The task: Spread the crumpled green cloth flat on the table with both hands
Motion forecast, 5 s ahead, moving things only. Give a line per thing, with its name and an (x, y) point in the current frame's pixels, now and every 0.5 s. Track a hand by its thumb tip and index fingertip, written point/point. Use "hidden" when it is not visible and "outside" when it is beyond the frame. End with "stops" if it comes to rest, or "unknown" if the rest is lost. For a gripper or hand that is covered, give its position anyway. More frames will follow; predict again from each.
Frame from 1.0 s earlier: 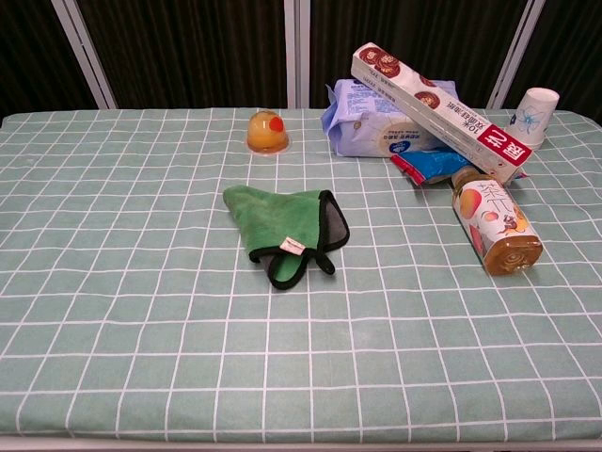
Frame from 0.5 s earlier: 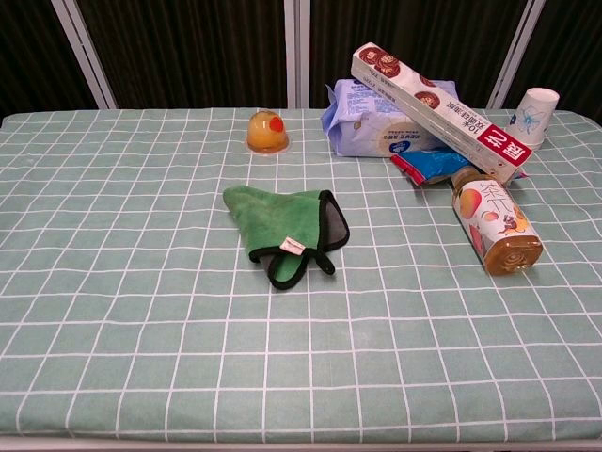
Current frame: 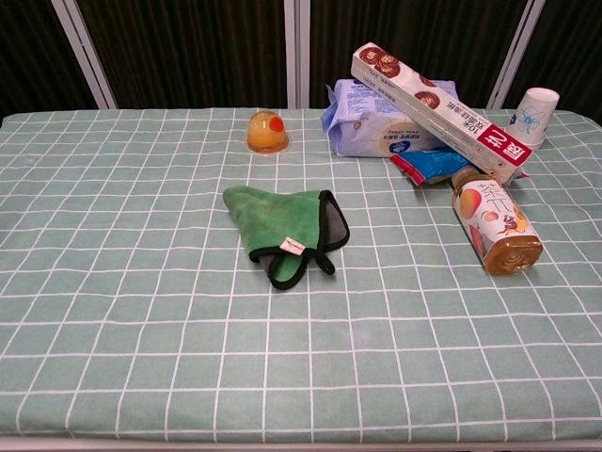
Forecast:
green cloth with black trim: (286, 228) (286, 228) (286, 228) (286, 229) (284, 227) (279, 188) (265, 162) (235, 149) (233, 163) (238, 166) (246, 130)
left robot hand: outside outside outside outside outside outside (114, 213)/(131, 151) (150, 218)/(158, 153) (152, 224)/(167, 168) (137, 190)/(162, 153) (129, 111)/(149, 88)
right robot hand: outside (463, 242)/(438, 195) (354, 254)/(332, 217) (309, 262)/(297, 233) (293, 235)/(288, 216) (264, 157)/(259, 138) (243, 83)/(238, 59) (224, 40)/(221, 13) (222, 68)/(217, 42) (257, 75)/(257, 49) (282, 47)/(286, 24)

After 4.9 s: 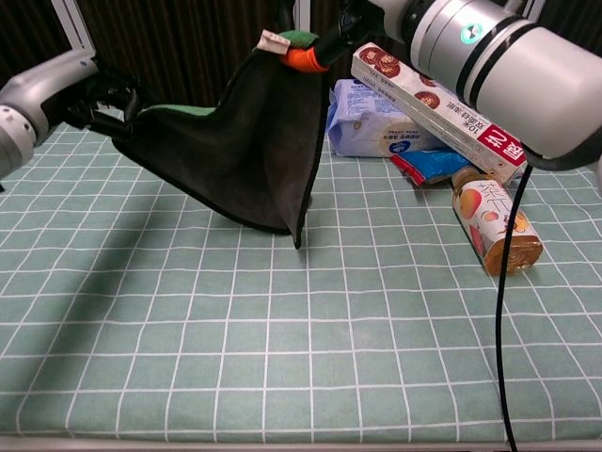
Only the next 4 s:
green cloth with black trim: (247, 143) (239, 76) (239, 157) (245, 203) (246, 234) (256, 257) stops
left robot hand: (133, 132)/(153, 105) (115, 26)/(134, 18) (114, 121)/(148, 96) (124, 209)/(159, 178) (127, 278)/(173, 219) (145, 274)/(178, 207) (83, 221)/(115, 148) outside outside
right robot hand: (281, 56)/(286, 28) (285, 9)/(287, 5) (292, 121)/(282, 102) (312, 215)/(291, 187) (339, 269)/(308, 239) (347, 324)/(319, 268) (428, 223)/(393, 173) outside outside

